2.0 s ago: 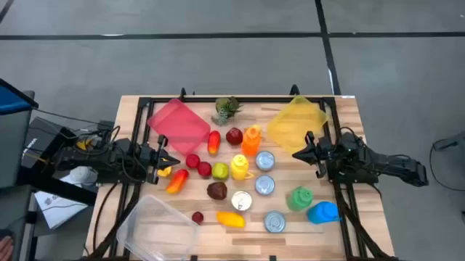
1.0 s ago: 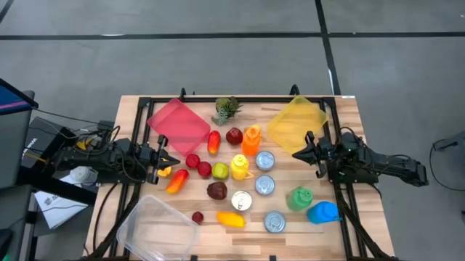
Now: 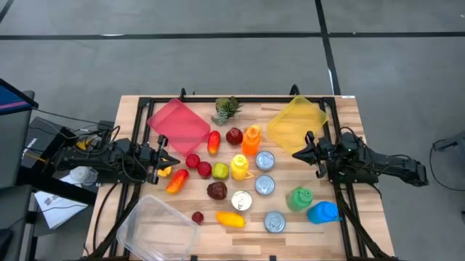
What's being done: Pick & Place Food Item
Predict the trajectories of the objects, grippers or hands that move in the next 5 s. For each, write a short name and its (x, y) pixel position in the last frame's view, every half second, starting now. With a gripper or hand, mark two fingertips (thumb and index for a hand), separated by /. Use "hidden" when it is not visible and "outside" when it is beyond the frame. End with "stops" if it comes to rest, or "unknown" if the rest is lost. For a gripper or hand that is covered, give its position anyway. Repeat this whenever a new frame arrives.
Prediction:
clear plastic bottle: hidden hidden hidden hidden (183, 31) (176, 39) (172, 45) (174, 46) stops
robot's right gripper: (292, 156)/(292, 156) (292, 156)/(292, 156) (294, 155)/(294, 155) (306, 135)/(305, 133) (303, 137)/(302, 132) (306, 155)/(305, 149) (331, 180)/(332, 175) (344, 196)/(346, 187) (341, 209)/(341, 195) (334, 213)/(335, 199) (332, 212)/(333, 201)

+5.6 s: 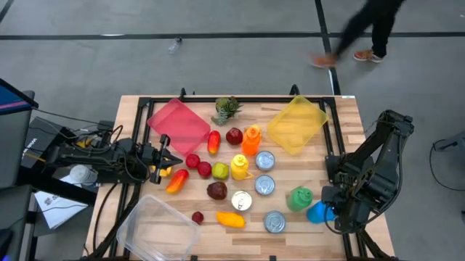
blue bottle: (323, 212) (328, 206) (325, 193) (305, 168) (298, 136) (302, 102) (304, 102) (304, 102) stops
hand on the right: outside outside (187, 19)/(192, 22) (165, 17)/(168, 22) outside outside outside outside outside (332, 18)/(329, 25) (414, 7)/(411, 14)
robot's right gripper: (333, 209)/(333, 206) (337, 201)/(338, 199) (334, 185)/(335, 183) (317, 161)/(319, 160) (312, 124)/(313, 123) (311, 97)/(312, 96) (310, 93)/(312, 92) (307, 93)/(309, 92) (306, 93)/(307, 93) (306, 97)/(308, 95) (305, 97)/(307, 96)

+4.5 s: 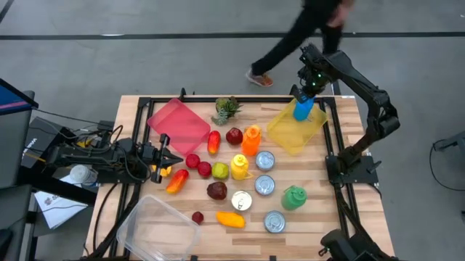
hand on the right: (332, 18)/(329, 25) (414, 7)/(411, 14) outside outside outside outside outside outside outside outside outside
robot's right gripper: (306, 97)/(308, 95) (305, 97)/(307, 96) (304, 98)/(307, 96) (302, 91)/(310, 86) (294, 105)/(300, 99) (310, 147)/(314, 139) (298, 178)/(299, 168) (300, 196)/(299, 181) (303, 196)/(302, 181) (300, 198)/(300, 184) (300, 197)/(300, 186)

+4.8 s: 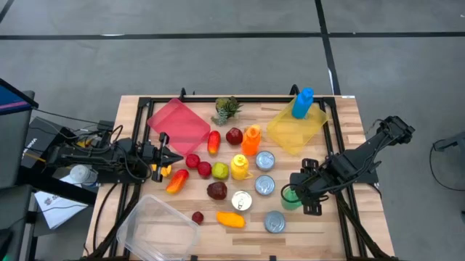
green bottle: (294, 198) (293, 198) (293, 197) (295, 175) (298, 137) (298, 115) (292, 115) stops
robot's right gripper: (300, 198)/(300, 185) (301, 194)/(301, 189) (304, 193)/(304, 191) (309, 163)/(309, 161) (310, 121)/(311, 120) (306, 109)/(308, 108) (298, 111)/(299, 110) (296, 110)/(297, 109) (295, 110)/(296, 108) (293, 112)/(298, 106) (289, 102)/(296, 94)

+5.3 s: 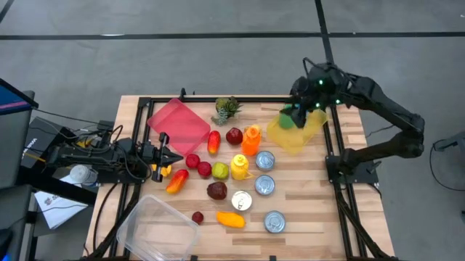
orange bottle: (251, 141) (251, 141) (251, 141) (251, 141) (243, 141) (207, 137) (185, 133) (185, 128) stops
dark red apple: (234, 136) (234, 136) (234, 136) (234, 136) (233, 135) (230, 131) stops
robot's right gripper: (279, 113)/(283, 105) (252, 138)/(253, 126) (251, 135)/(252, 124) (251, 133)/(253, 123) (251, 133)/(253, 126) (255, 131)/(255, 131) (255, 131)/(255, 130) (247, 145)/(246, 140) (240, 159)/(235, 145) (248, 158)/(241, 146) (274, 165)/(264, 156)

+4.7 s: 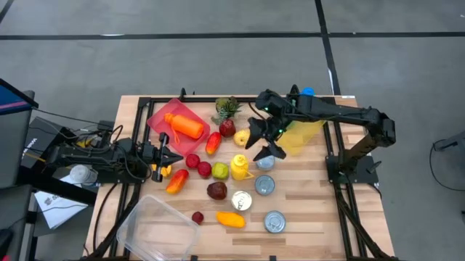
yellow bottle: (240, 167) (240, 167) (240, 167) (240, 167) (240, 167) (243, 164) (246, 161) (259, 150) (302, 124) (317, 116) (318, 114)
robot's right gripper: (254, 160)/(247, 149) (288, 158)/(278, 147) (277, 147)/(271, 134) (246, 161)/(241, 148) (241, 170)/(235, 158) (238, 165)/(235, 157) (236, 161)/(235, 159) (262, 135)/(261, 133) (312, 107)/(313, 106) (325, 98)/(327, 97) (323, 99)/(325, 98)

